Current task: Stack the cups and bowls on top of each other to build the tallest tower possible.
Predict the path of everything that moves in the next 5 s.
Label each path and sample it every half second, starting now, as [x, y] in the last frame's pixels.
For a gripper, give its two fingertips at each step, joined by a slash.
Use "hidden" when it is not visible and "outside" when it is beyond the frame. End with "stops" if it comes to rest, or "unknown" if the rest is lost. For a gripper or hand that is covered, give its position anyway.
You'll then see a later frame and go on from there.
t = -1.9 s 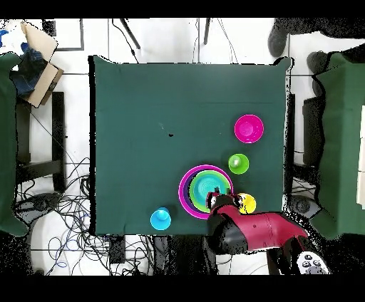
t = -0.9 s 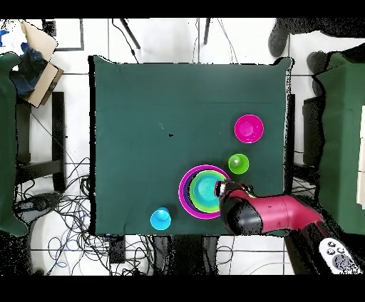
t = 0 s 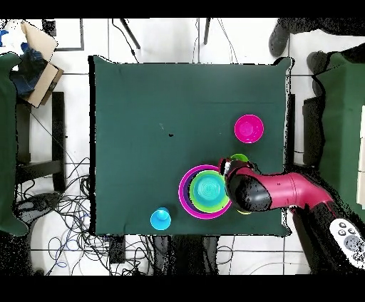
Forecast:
gripper: [231, 157]/[231, 157] [232, 147]/[232, 147] [237, 138]/[237, 138] [245, 127]/[245, 127] [244, 117]/[254, 118] [245, 114]/[255, 115] [241, 113]/[252, 114] [239, 114]/[250, 115] [236, 121]/[247, 121] [229, 127]/[238, 128] [228, 126]/[238, 127]

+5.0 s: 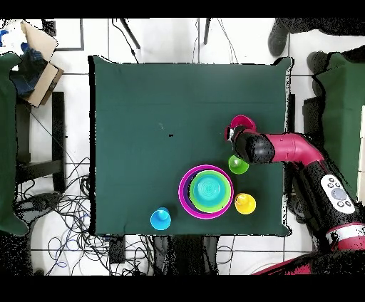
small pink bowl: [243, 129] [243, 128] [243, 128] [243, 128] [244, 129] [254, 123] [263, 123] [265, 123] [261, 122] [249, 134] [248, 158]
gripper: [228, 127]/[238, 127] [230, 126]/[236, 126] [230, 125]/[236, 125] [228, 126]/[238, 126] [231, 125]/[238, 126] [241, 121]/[241, 121] [256, 121]/[256, 121] [257, 120]/[257, 120] [250, 119]/[250, 119] [236, 134]/[236, 134] [236, 161]/[236, 161]

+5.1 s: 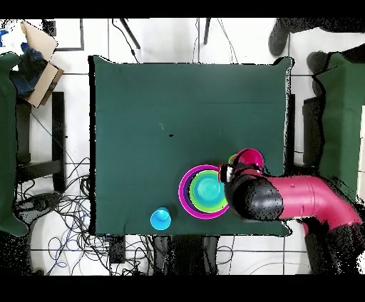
small pink bowl: [249, 164] [241, 166] [235, 178] [234, 190] [226, 193] [208, 190] stops
gripper: [236, 164]/[236, 164] [228, 169]/[228, 169] [221, 181]/[221, 181] [220, 193]/[220, 193] [211, 197]/[211, 197] [206, 200]/[218, 199] [216, 201]/[228, 200] [220, 190]/[233, 190] [219, 176]/[231, 177] [225, 158]/[238, 159] [229, 143]/[243, 144]

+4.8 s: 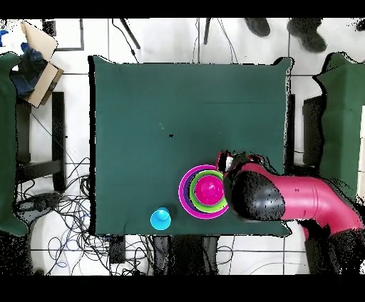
green cup: hidden hidden hidden hidden [239, 164] [238, 164] [239, 163] [241, 162] [251, 162] [257, 161] [247, 159]
gripper: [229, 150]/[242, 151] [230, 135]/[243, 137] [229, 135]/[241, 136] [229, 146]/[241, 146] [226, 156]/[236, 156] [219, 163]/[230, 162] [226, 162]/[226, 162] [229, 162]/[229, 162] [243, 160]/[243, 160] [250, 157]/[250, 157] [233, 154]/[233, 154]

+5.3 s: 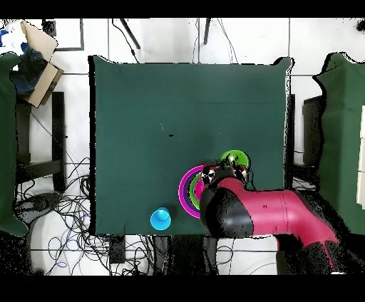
green cup: [236, 162] [237, 175] [237, 184] [234, 188] [229, 192] [224, 197] [204, 186] [206, 192] [210, 193] [210, 193] hidden
gripper: [225, 159]/[225, 159] [225, 174]/[225, 174] [228, 185]/[228, 185] [223, 188]/[223, 188] [221, 190]/[221, 190] [213, 197]/[213, 197] [199, 202]/[211, 201] [217, 195]/[230, 196] [226, 185]/[240, 188] [220, 174]/[234, 177] [213, 162]/[228, 165]

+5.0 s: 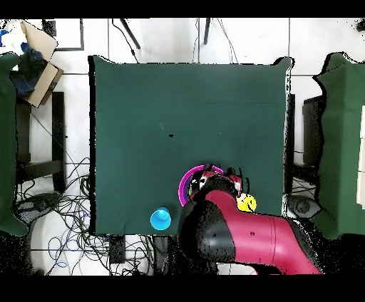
gripper: [214, 164]/[228, 166] [214, 150]/[229, 153] [212, 131]/[228, 135] [169, 119]/[186, 120] [142, 104]/[158, 103] [160, 85]/[174, 85] [172, 91]/[185, 92] [176, 101]/[190, 102] [172, 113]/[187, 113] [172, 126]/[187, 126] [177, 144]/[191, 144]

